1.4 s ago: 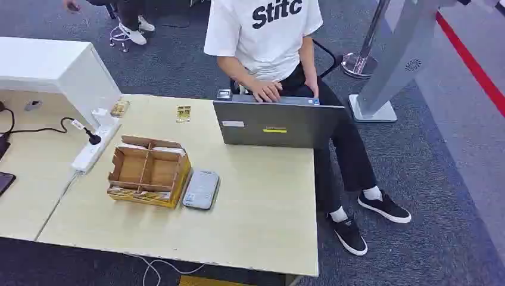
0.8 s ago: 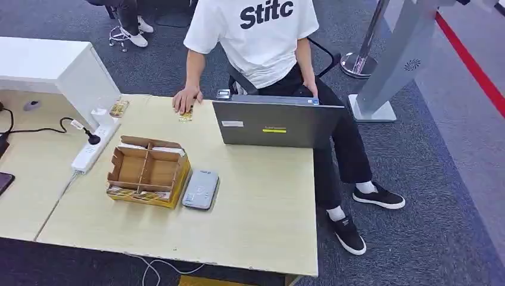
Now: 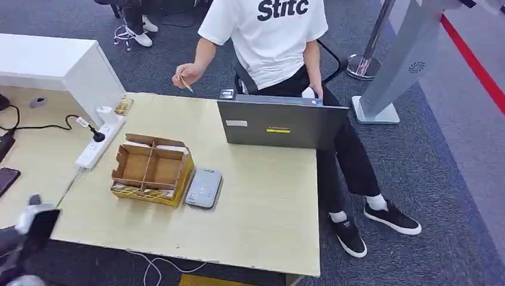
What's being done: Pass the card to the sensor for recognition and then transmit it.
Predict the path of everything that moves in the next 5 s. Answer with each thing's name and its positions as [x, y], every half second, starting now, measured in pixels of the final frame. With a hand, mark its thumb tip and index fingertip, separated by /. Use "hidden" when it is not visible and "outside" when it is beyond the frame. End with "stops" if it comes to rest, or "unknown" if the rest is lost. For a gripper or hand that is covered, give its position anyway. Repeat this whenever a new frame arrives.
small gold card: [186, 84] [145, 111] [103, 141] [92, 128] [140, 130] hidden hidden hidden hidden [152, 127] [143, 113]
yellow cardboard box with dividers: [152, 170] [150, 171] [150, 171] [150, 171] [150, 171] [150, 171] [148, 166] [147, 159] stops
five-fingered robot hand: outside [92, 150]/[73, 109] [100, 148]/[84, 106] [99, 137]/[84, 122] [140, 136]/[139, 126] [175, 156]/[177, 150] [192, 173]/[194, 167] [202, 186]/[200, 179] [203, 180]/[203, 173] [157, 140]/[157, 133] [135, 128]/[131, 114]
human hand on the left: [180, 74]/[175, 82] [143, 105]/[136, 106] [101, 135]/[92, 136] [89, 122]/[79, 122] [150, 119]/[143, 121] [166, 129]/[145, 129] [161, 130]/[130, 135] [158, 122]/[123, 123] [164, 104]/[150, 109] [152, 119]/[159, 138] [137, 109]/[141, 116]

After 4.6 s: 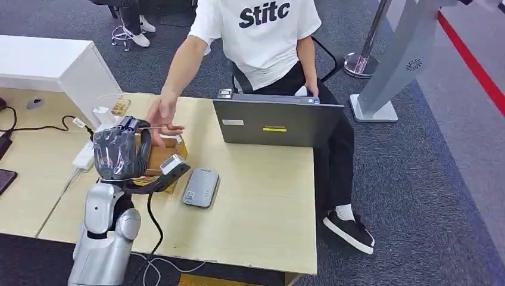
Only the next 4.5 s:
small gold card: [152, 127] [149, 105] [173, 97] [189, 131] stops
yellow cardboard box with dividers: [147, 157] [147, 157] [147, 157] [148, 158] [151, 160] [154, 162] [154, 164] [153, 168] [152, 173] [151, 175]
five-fingered robot hand: [146, 131]/[146, 123] [139, 131]/[131, 111] [154, 154]/[138, 113] [163, 186]/[162, 145] [148, 197]/[149, 157] [145, 200]/[146, 160] [144, 190]/[144, 155] [135, 168]/[134, 142] [125, 145]/[124, 129] [120, 132]/[118, 122]
human hand on the left: [149, 124]/[160, 145] [141, 102]/[145, 110] [155, 93]/[146, 98] [161, 117]/[117, 111] [155, 127]/[120, 131] [153, 128]/[125, 130] [147, 126]/[131, 129] [145, 126]/[135, 135] [143, 125]/[140, 140] [142, 125]/[143, 144]

